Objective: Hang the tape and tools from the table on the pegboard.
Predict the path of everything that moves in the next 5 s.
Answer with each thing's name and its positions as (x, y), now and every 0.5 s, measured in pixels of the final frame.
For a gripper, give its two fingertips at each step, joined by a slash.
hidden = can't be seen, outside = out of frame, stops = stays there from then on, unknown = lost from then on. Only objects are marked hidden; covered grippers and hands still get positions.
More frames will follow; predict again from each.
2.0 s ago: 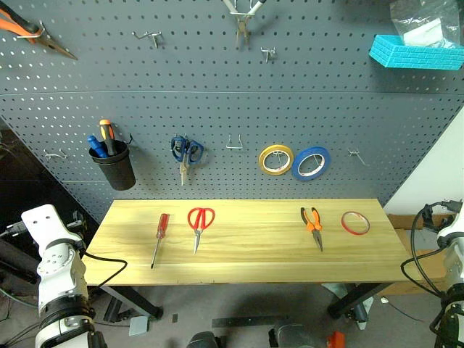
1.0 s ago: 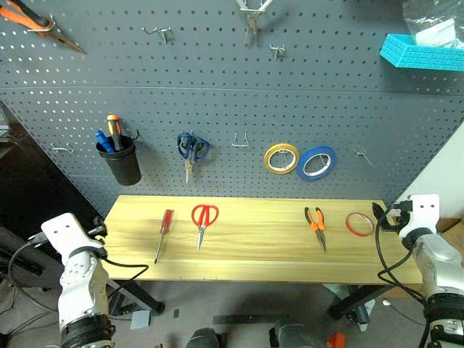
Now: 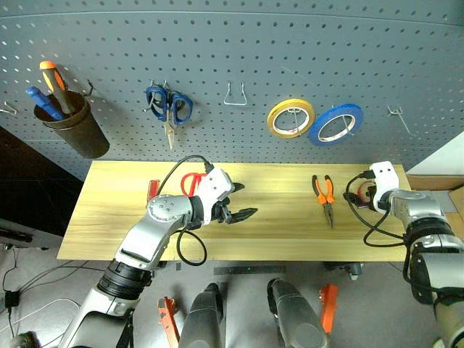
red tape roll: (372, 194) (372, 197) (376, 198) (394, 154) (400, 128) (379, 123) (380, 120) (381, 119) (379, 119) (379, 121) (388, 128)
orange and black pliers: (326, 199) (329, 199) (331, 199) (318, 194) (319, 194) (319, 194) (319, 194) (319, 192) (307, 179) (259, 121) (234, 52)
red-handled screwdriver: (150, 207) (156, 202) (158, 202) (147, 207) (147, 207) (147, 207) hidden hidden hidden (147, 206) (152, 202)
left gripper: (245, 186)/(258, 210) (260, 187)/(268, 216) (269, 177)/(279, 207) (290, 159)/(301, 194) (285, 145)/(298, 179) (252, 150)/(264, 179) (232, 162)/(240, 189) (228, 162)/(238, 188) (212, 159)/(227, 182) (176, 148)/(198, 166) (160, 145)/(184, 162)
right gripper: (344, 196)/(372, 189) (355, 204)/(374, 194) (363, 201)/(368, 196) (370, 171)/(377, 168) (378, 142)/(384, 137) (336, 163)/(360, 158) (307, 181)/(332, 179) (306, 186)/(325, 184) (299, 177)/(310, 176) (253, 132)/(266, 129) (227, 71)/(242, 70)

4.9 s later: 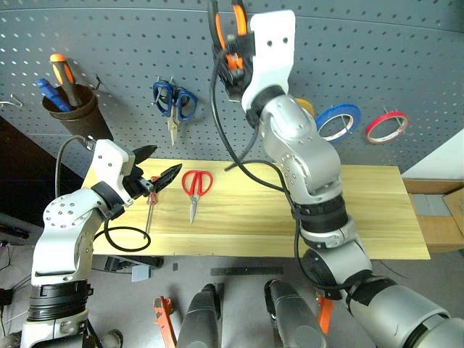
red tape roll: (387, 128) (391, 131) (395, 134) (395, 135) (393, 136) (391, 136) (390, 136) (386, 134) stops
orange and black pliers: (233, 49) (239, 65) (245, 80) (248, 83) (251, 87) (252, 88) (251, 88) (247, 88) (244, 88) stops
red scissors: (196, 191) (199, 191) (202, 191) (203, 191) (204, 192) (204, 192) (203, 193) (204, 193) (200, 196) (185, 162) (162, 107)
left gripper: (157, 146)/(182, 164) (169, 139)/(193, 157) (181, 132)/(204, 150) (179, 155)/(204, 167) (177, 186)/(203, 191) (183, 202)/(206, 205) (191, 202)/(210, 201) (197, 203)/(206, 202) (193, 205)/(202, 205) (173, 169)/(186, 177) (149, 120)/(166, 129)
right gripper: (225, 68)/(241, 67) (232, 84)/(245, 82) (239, 99)/(249, 97) (233, 131)/(250, 124) (227, 171)/(249, 157) (223, 198)/(246, 176) (225, 209)/(246, 183) (232, 209)/(253, 182) (248, 205)/(264, 171) (255, 210)/(266, 169) (260, 196)/(271, 156)

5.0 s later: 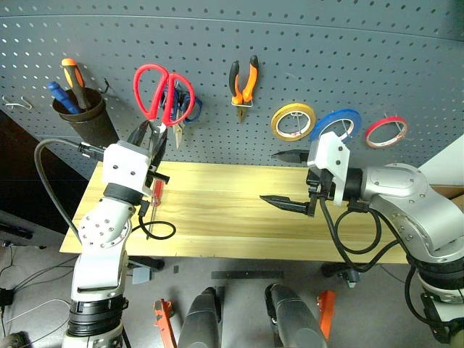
red tape roll: (386, 132) (386, 132) (385, 131) (386, 127) (396, 122) (391, 118) (393, 119) (395, 123) (392, 124) (390, 128) (387, 128)
orange and black pliers: (243, 88) (242, 88) (243, 87) (240, 83) (241, 74) (234, 73) (236, 72) (242, 75) (242, 76) (244, 79) (244, 81)
red scissors: (162, 107) (174, 125) (174, 127) (172, 115) (168, 106) (162, 106) (162, 106) (168, 106) stops
red-handled screwdriver: (154, 204) (154, 204) (154, 204) (152, 202) (149, 199) (145, 202) (131, 203) (113, 98) (34, 18) hidden (38, 42)
left gripper: (149, 120)/(166, 129) (163, 136)/(176, 144) (161, 149)/(184, 158) (146, 191)/(177, 193) (133, 193)/(158, 191) (141, 191)/(149, 189) (128, 194)/(137, 193) (107, 91)/(123, 89) (21, 6)/(46, 9) (13, 1)/(35, 1) (20, 24)/(45, 25)
right gripper: (260, 196)/(271, 156) (249, 175)/(265, 134) (234, 157)/(253, 118) (219, 185)/(243, 160) (205, 180)/(229, 155) (201, 174)/(224, 146) (191, 167)/(215, 130) (194, 152)/(215, 109) (180, 127)/(207, 83) (174, 120)/(201, 75) (168, 118)/(197, 72)

